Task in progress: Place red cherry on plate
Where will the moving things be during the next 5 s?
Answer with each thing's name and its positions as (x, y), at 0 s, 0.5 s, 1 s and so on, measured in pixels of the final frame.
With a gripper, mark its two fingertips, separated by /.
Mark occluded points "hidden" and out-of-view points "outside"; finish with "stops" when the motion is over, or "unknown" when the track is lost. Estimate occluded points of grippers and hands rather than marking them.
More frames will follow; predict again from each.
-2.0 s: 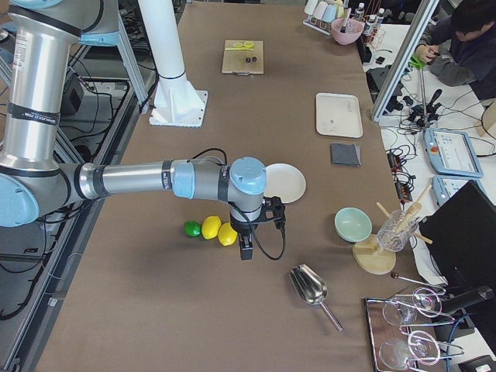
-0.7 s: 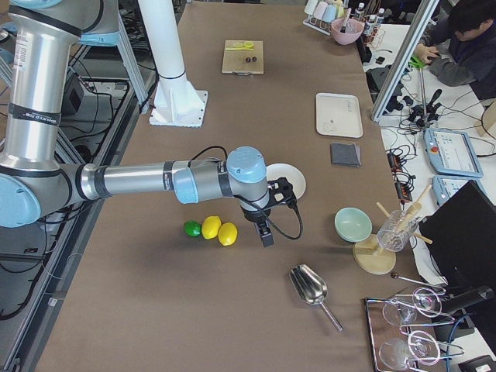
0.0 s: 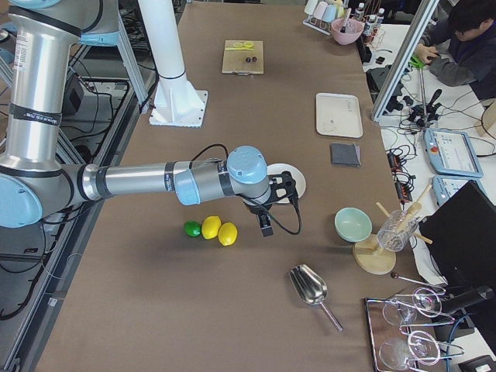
round cream plate: (282, 183) (282, 183) (282, 183) (282, 183) (282, 183) (281, 179) (280, 174) (279, 166) (276, 140) (273, 115) (272, 101)
robot's right gripper: (261, 204)/(268, 230) (270, 190)/(270, 215) (274, 197)/(272, 218) (279, 189)/(277, 205) (274, 191)/(273, 204) (274, 198)/(273, 210) (274, 196)/(274, 198) (278, 181)/(278, 182) (281, 143)/(281, 144) (267, 115)/(266, 116) (270, 106)/(267, 112)

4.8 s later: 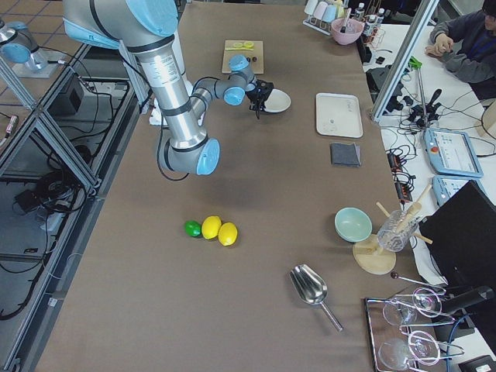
dark red cherry: (248, 60) (248, 60) (248, 60) (248, 60) (248, 60) (248, 60) (249, 61) (251, 64) (258, 78) (265, 92) (270, 100)
dark red cherry: (254, 59) (254, 59) (254, 59) (254, 59) (254, 59) (254, 59) (255, 60) (257, 63) (265, 78) (272, 94) (277, 102)
robot's left gripper: outside outside (280, 17)/(278, 20) (262, 40)/(259, 46) (256, 52)/(254, 58) (256, 57)/(254, 61) (255, 60)/(255, 61) (258, 61)/(258, 62) (267, 77)/(267, 77) (275, 89)/(275, 89) (278, 85)/(278, 90)
robot's right gripper: (265, 110)/(264, 112) (281, 102)/(276, 113) (294, 112)/(291, 129) (298, 142)/(299, 162) (290, 172)/(293, 195) (288, 176)/(292, 199) (288, 177)/(291, 200) (282, 186)/(285, 209) (266, 207)/(268, 233) (261, 213)/(263, 239) (259, 218)/(260, 244)

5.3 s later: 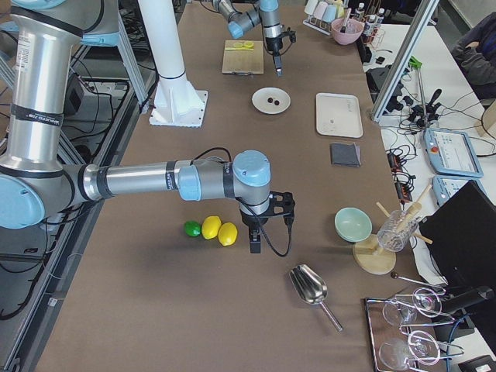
robot's left gripper: (280, 69)/(281, 75) (297, 19)/(296, 28) outside outside outside outside outside outside stops

